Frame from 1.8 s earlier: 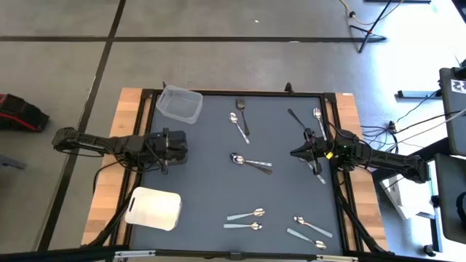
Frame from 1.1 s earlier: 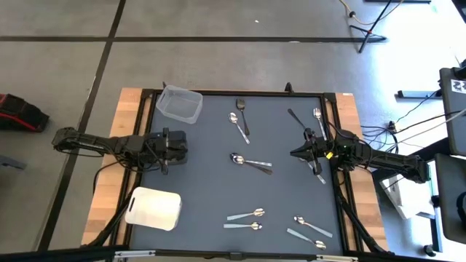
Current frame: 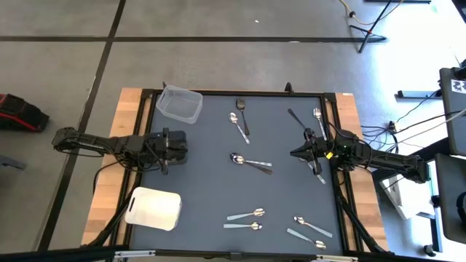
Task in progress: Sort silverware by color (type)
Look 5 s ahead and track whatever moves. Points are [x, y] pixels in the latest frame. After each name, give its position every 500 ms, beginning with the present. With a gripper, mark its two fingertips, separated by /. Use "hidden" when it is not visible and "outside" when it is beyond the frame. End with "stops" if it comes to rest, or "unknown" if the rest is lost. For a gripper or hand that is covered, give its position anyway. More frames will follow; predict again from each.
silver spoon with pale handle: [252, 162] [252, 162] [252, 162] [252, 162] [252, 162] [252, 161] [252, 159] [245, 149] [240, 138] [236, 138] [231, 143]
robot's left gripper: [188, 151]/[188, 151] [187, 147]/[188, 147] [183, 131]/[183, 132] [189, 135]/[189, 136] [191, 140]/[191, 140] [193, 141]/[193, 141] [193, 139]/[193, 139] [193, 134]/[194, 139] [203, 132]/[204, 139] [225, 140]/[226, 147] [231, 141]/[232, 148]
robot's right gripper: [291, 155]/[290, 154] [291, 149]/[290, 148] [288, 133]/[288, 133] [271, 135]/[272, 134] [261, 157]/[261, 151] [257, 162]/[257, 156] [259, 160]/[259, 159] [254, 150]/[254, 150] [243, 137]/[243, 137] [239, 140]/[239, 140] [232, 145]/[232, 144]

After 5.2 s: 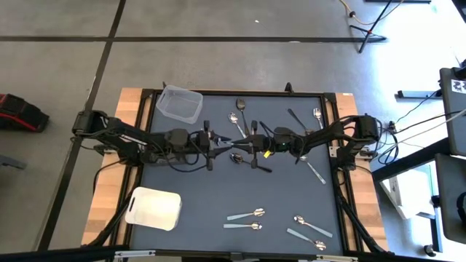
silver spoon with pale handle: [229, 143] [229, 143] [221, 142] [199, 132] [182, 109] [175, 99] [178, 103] [180, 107] stops
robot's left gripper: [231, 140]/[232, 147] [232, 144]/[232, 144] [225, 140]/[225, 141] [208, 129]/[208, 130] [186, 93]/[187, 94] [179, 84]/[180, 84] [179, 95]/[179, 96] [176, 100]/[177, 101] [176, 94]/[179, 98] [210, 106]/[212, 111] [218, 133]/[219, 138]
robot's right gripper: [232, 145]/[232, 144] [232, 145]/[232, 144] [237, 146]/[237, 140] [251, 155]/[251, 149] [253, 155]/[253, 149] [253, 155]/[253, 149] [253, 155]/[253, 149] [253, 156]/[253, 150] [253, 155]/[253, 149] [253, 151]/[254, 145] [250, 141]/[251, 135]

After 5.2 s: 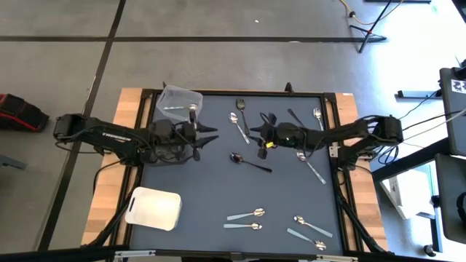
robot's left gripper: [218, 130]/[219, 136] [218, 131]/[219, 136] [218, 131]/[219, 136] [218, 130]/[219, 136] [218, 131]/[219, 137] [218, 131]/[219, 137] [218, 133]/[219, 138] [217, 126]/[220, 134] [231, 127]/[233, 135] [240, 132]/[241, 140] [240, 133]/[240, 138]
robot's right gripper: [247, 134]/[249, 129] [244, 138]/[246, 133] [243, 139]/[245, 135] [245, 137]/[246, 137] [244, 140]/[246, 135] [245, 138]/[246, 138] [250, 133]/[250, 133] [257, 125]/[257, 125] [255, 132]/[255, 131] [248, 137]/[248, 137] [247, 138]/[247, 138]

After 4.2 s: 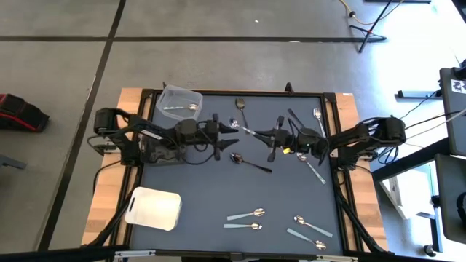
silver spoon with pale handle: [243, 129] [240, 131] [238, 134] [234, 136] [214, 125] [189, 108] [181, 103] [182, 106] [182, 109] stops
robot's left gripper: [239, 132]/[239, 140] [240, 132]/[241, 141] [240, 134]/[240, 135] [240, 136]/[240, 136] [223, 126]/[223, 127] [193, 99]/[193, 100] [178, 95]/[179, 96] [173, 95]/[176, 98] [184, 92]/[188, 97] [218, 128]/[218, 135] [227, 139]/[227, 146]
robot's right gripper: [254, 134]/[254, 133] [247, 138]/[247, 138] [246, 138]/[247, 138] [249, 138]/[250, 133] [254, 141]/[256, 134] [254, 139]/[256, 133] [254, 141]/[255, 134] [254, 141]/[255, 135] [254, 142]/[256, 136] [255, 147]/[256, 141] [249, 160]/[249, 155]

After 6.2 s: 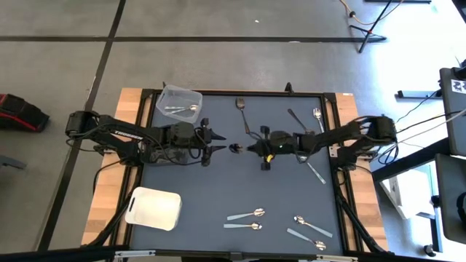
black spoon: [248, 149] [246, 139] [243, 140] [243, 140] [243, 140] [245, 144] [245, 146] [246, 147] [245, 148] [225, 144] [197, 142]
robot's left gripper: [226, 139]/[226, 146] [231, 138]/[232, 145] [236, 139]/[237, 146] [236, 137]/[237, 144] [236, 139]/[236, 140] [236, 142]/[236, 142] [236, 143]/[237, 147] [237, 145]/[237, 147] [237, 145]/[237, 145] [224, 144]/[224, 144] [200, 141]/[200, 141]
robot's right gripper: [247, 148]/[247, 148] [241, 139]/[241, 139] [238, 140]/[238, 140] [238, 139]/[238, 139] [236, 140]/[236, 140] [236, 142]/[236, 142] [234, 145]/[234, 145] [234, 146]/[234, 146] [234, 145]/[234, 144] [249, 152]/[248, 145] [258, 160]/[258, 153]

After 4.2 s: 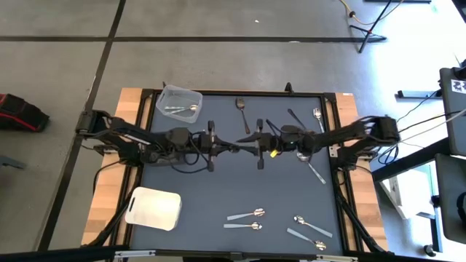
black spoon: [244, 148] [213, 142] [188, 143] [172, 146] [167, 148] hidden hidden hidden hidden hidden hidden
robot's left gripper: [234, 146]/[234, 146] [217, 141]/[217, 141] [188, 145]/[188, 145] [173, 146]/[173, 146] [169, 146]/[170, 148] [185, 136]/[187, 140] [212, 132]/[215, 138] [221, 145]/[223, 152] stops
robot's right gripper: [237, 146]/[237, 142] [252, 156]/[252, 149] [257, 157]/[257, 150] [257, 157]/[256, 150] [257, 157]/[257, 150] [257, 150]/[257, 144] [257, 139]/[259, 134] [244, 123]/[247, 119] [242, 120]/[246, 116] [244, 121]/[246, 119] [246, 121]/[246, 121]

